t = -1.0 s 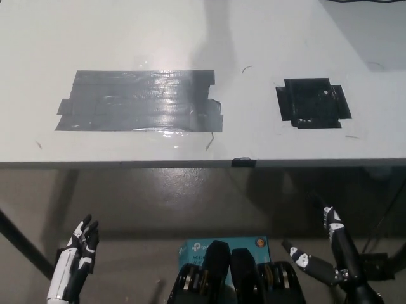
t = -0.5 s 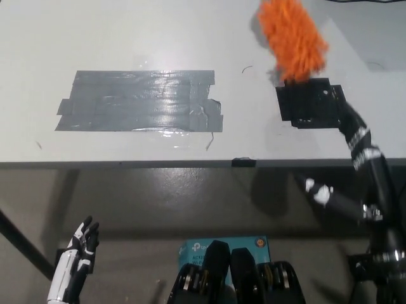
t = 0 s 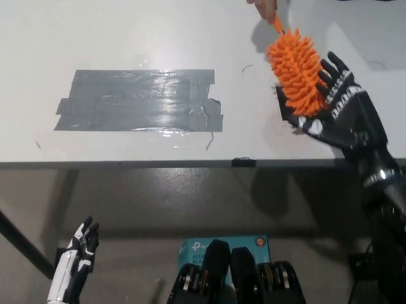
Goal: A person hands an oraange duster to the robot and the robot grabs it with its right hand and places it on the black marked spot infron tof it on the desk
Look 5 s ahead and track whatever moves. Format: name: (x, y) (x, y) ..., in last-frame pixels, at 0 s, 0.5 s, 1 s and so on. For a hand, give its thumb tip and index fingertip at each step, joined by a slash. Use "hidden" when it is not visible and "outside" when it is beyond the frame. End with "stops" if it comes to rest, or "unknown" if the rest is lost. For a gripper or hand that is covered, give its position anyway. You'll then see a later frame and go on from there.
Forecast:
orange duster: (294, 67) (296, 70) (306, 64) (314, 65) (316, 68) (322, 57) (335, 28) (338, 38) (330, 81) (328, 98) (329, 102)
left robot hand: (96, 232)/(90, 217) (97, 230)/(91, 213) (98, 231)/(91, 209) (99, 229)/(92, 205) (98, 226)/(91, 203) (97, 224)/(91, 201) (100, 224)/(90, 201) (101, 231)/(89, 206) (100, 225)/(88, 202) (98, 223)/(89, 200) (90, 214)/(90, 191)
right robot hand: (289, 118)/(330, 53) (280, 72)/(314, 12) (280, 83)/(305, 22) (291, 91)/(315, 33) (300, 91)/(321, 48) (309, 75)/(328, 41) (319, 40)/(343, 9) (321, 56)/(346, 22) (319, 98)/(337, 67) (306, 94)/(322, 48) (306, 45)/(340, 8)
human hand: (271, 22)/(265, 17) (271, 23)/(265, 18) (279, 19)/(274, 16) (288, 20)/(282, 20) (290, 24)/(283, 22) (291, 25)/(284, 22) outside outside outside outside outside

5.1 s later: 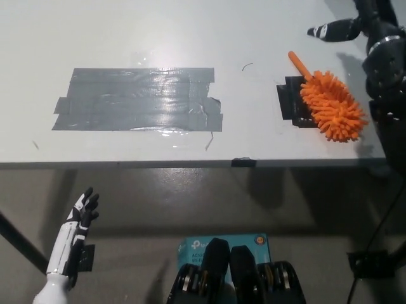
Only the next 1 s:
left robot hand: (88, 211)/(91, 188) (99, 220)/(95, 198) (106, 211)/(99, 190)
right robot hand: (308, 32)/(348, 0) (324, 131)/(358, 54) (347, 229)/(381, 152)

